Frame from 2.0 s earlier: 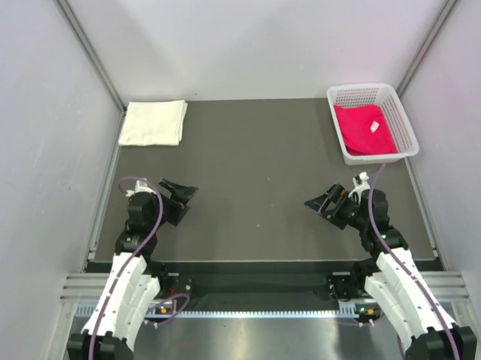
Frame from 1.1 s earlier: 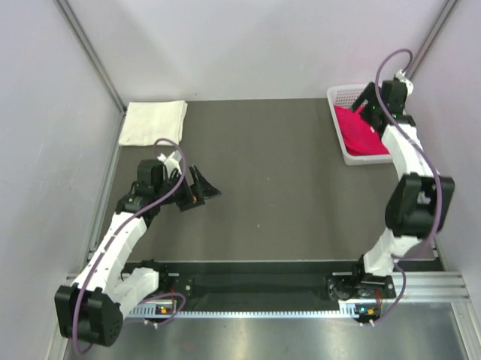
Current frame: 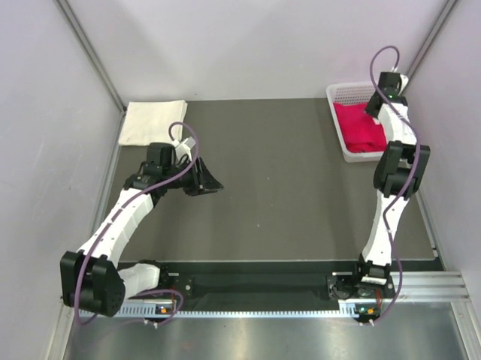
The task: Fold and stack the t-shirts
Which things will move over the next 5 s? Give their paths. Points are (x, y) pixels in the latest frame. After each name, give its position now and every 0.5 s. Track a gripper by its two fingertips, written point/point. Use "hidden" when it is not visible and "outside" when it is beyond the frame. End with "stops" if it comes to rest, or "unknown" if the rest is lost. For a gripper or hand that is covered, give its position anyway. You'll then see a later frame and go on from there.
red t-shirt: (365, 128) (369, 125) (373, 127) (373, 127) (372, 119) (368, 96) (306, 123) (268, 177) (265, 184) stops
robot's left gripper: (218, 189)/(223, 187) (220, 183)/(224, 180) (219, 170)/(225, 165) (218, 181)/(226, 176) (214, 178)/(224, 175) (213, 173)/(222, 169) (209, 167)/(220, 161) (210, 197)/(224, 192) (241, 222)/(255, 218) (254, 214)/(261, 212) (252, 210)/(252, 210)
robot's right gripper: (372, 114)/(372, 114) (417, 7)/(417, 7) (403, 15)/(403, 15) (354, 102)/(372, 111) (357, 128)/(363, 130) (379, 84)/(379, 84) (335, 78)/(336, 79) (267, 186)/(285, 187) (290, 198)/(303, 200) (283, 210)/(291, 210) (290, 197)/(290, 197)

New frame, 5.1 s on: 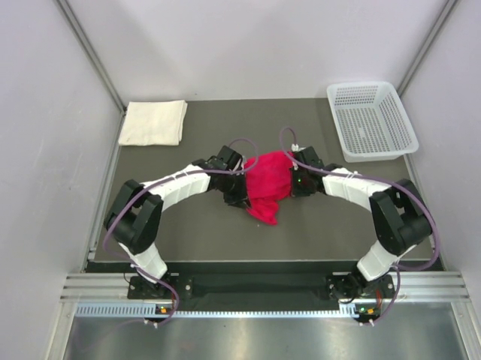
red t-shirt: (268, 182) (252, 165) (239, 161) (244, 172) (259, 195) (259, 195) (259, 195) (266, 191) (234, 158) (244, 157) (259, 173)
robot's left gripper: (250, 207)/(250, 207) (218, 150)/(218, 150) (189, 141)/(189, 141) (194, 118)/(194, 118) (190, 207)/(211, 204) (208, 201)/(225, 198) (212, 219)/(232, 215) (216, 222)/(218, 222) (191, 158)/(191, 158) (170, 122)/(185, 122) (200, 210)/(217, 206)
robot's right gripper: (292, 194)/(292, 194) (299, 126)/(299, 126) (332, 122)/(332, 122) (339, 113)/(339, 113) (313, 216)/(329, 218) (273, 176)/(281, 177) (275, 182)/(277, 182) (283, 169)/(283, 169) (291, 94)/(291, 94) (352, 83)/(352, 83) (338, 178)/(338, 178)

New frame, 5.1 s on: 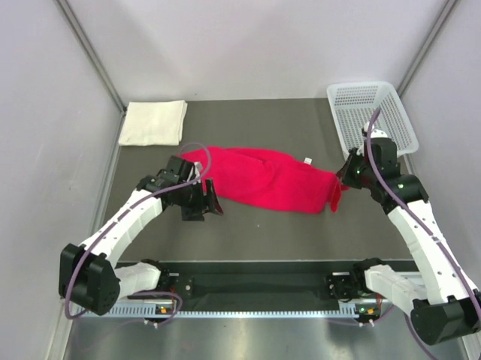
red t-shirt: (263, 178) (262, 178) (262, 179) (268, 185) (276, 195) (271, 199) (269, 199) (267, 199) stops
robot's left gripper: (205, 218)/(222, 213) (208, 199)/(220, 193) (214, 185)/(214, 185) (197, 180)/(197, 180) (194, 187)/(202, 185) (209, 195)/(225, 193) (225, 209)/(238, 207) (238, 171)/(238, 171) (215, 185)/(236, 182) (215, 192)/(229, 189) (217, 190)/(223, 189)
robot's right gripper: (339, 174)/(339, 174) (341, 166)/(341, 166) (341, 165)/(341, 165) (360, 158)/(360, 158) (380, 123)/(380, 123) (349, 135)/(349, 135) (348, 143)/(348, 143) (352, 146)/(352, 146) (350, 151)/(350, 151) stops

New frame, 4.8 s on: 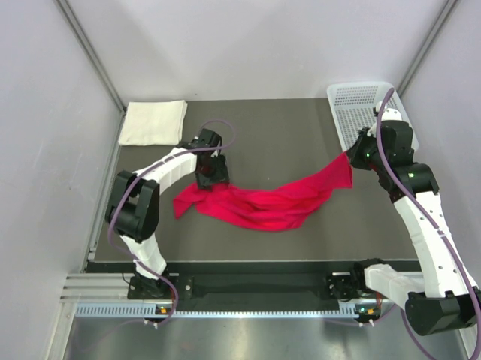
red t-shirt: (267, 200) (262, 203) (256, 206) (252, 210) (251, 214) (251, 214) (248, 181) (245, 143) (243, 115) (258, 199) (263, 203)
robot's left gripper: (212, 190)/(227, 186) (218, 181)/(218, 181) (197, 155)/(197, 155) (189, 220)/(198, 216) (220, 227)/(236, 230) (237, 232)/(250, 248) (241, 233)/(241, 233) (226, 167)/(226, 167) (193, 121)/(193, 121) (228, 221)/(229, 221) (222, 230)/(237, 232)
robot's right gripper: (349, 152)/(349, 152) (349, 152)/(349, 152) (357, 138)/(357, 138) (361, 160)/(361, 160) (357, 166)/(357, 166) (355, 166)/(355, 166) (356, 166)/(356, 166) (342, 91)/(342, 91) (352, 34)/(352, 34) (359, 170)/(359, 170) (365, 166)/(365, 166)

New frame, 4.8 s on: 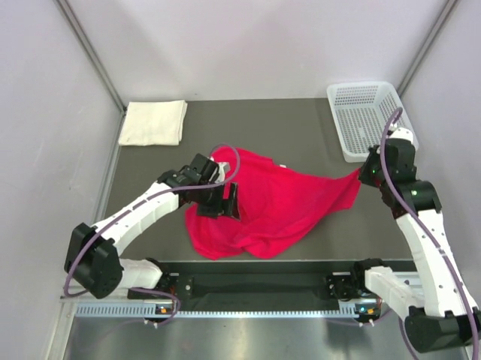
red t-shirt: (263, 204) (263, 203) (263, 202) (263, 199) (264, 194) (265, 189) (262, 186) (264, 187) (267, 183) stops
robot's left gripper: (218, 218)/(239, 219) (218, 249)/(227, 250) (200, 256)/(211, 255) (206, 253)/(210, 253) (206, 239)/(206, 239) (194, 191)/(194, 191) (190, 180)/(201, 178) (212, 219)/(229, 215) (228, 209)/(228, 209) (227, 165)/(238, 164) (226, 196)/(235, 194)
robot's right gripper: (363, 169)/(363, 169) (365, 161)/(365, 161) (359, 157)/(359, 157) (358, 156)/(358, 156) (374, 147)/(374, 147) (372, 142)/(372, 142) (366, 145)/(366, 145) (361, 152)/(361, 152) stops

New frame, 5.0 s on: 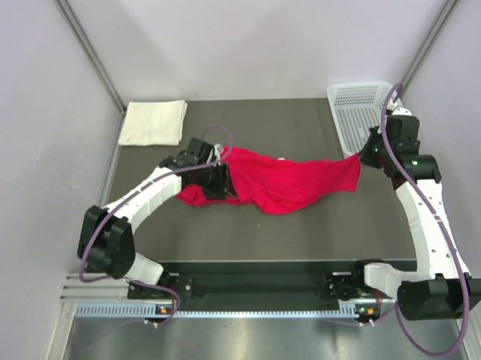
red t-shirt: (269, 181) (269, 181) (269, 181) (269, 181) (269, 181) (266, 178) (249, 157) (235, 112) (271, 131) (265, 182) (258, 201)
robot's left gripper: (227, 199)/(237, 196) (239, 201)/(245, 197) (238, 203)/(246, 198) (244, 201)/(246, 199) (241, 196)/(247, 193) (242, 198)/(242, 198) (215, 125)/(215, 125) (150, 52)/(150, 52) (121, 56)/(121, 56) (74, 84)/(74, 84) (159, 134)/(159, 134)
robot's right gripper: (361, 154)/(361, 154) (362, 154)/(362, 154) (362, 155)/(362, 155) (362, 155)/(362, 155) (362, 155)/(362, 155) (363, 157)/(363, 157) (356, 129)/(356, 129) (378, 64)/(378, 64) outside outside (354, 103)/(354, 103)

